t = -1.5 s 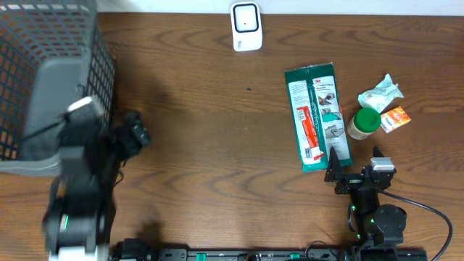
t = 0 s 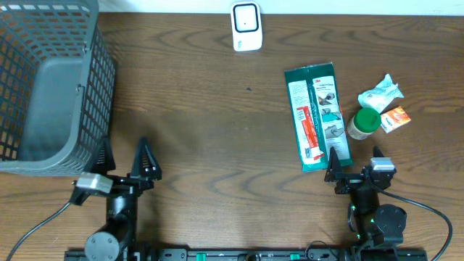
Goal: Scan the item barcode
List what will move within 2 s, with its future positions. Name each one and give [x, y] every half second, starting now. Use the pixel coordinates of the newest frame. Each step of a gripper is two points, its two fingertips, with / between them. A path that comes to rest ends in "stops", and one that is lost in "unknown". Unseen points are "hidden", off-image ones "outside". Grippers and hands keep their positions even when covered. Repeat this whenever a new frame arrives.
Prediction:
robot's left gripper: [107, 135]/[143, 137] [126, 149]/[160, 146] [130, 145]/[167, 151] stops

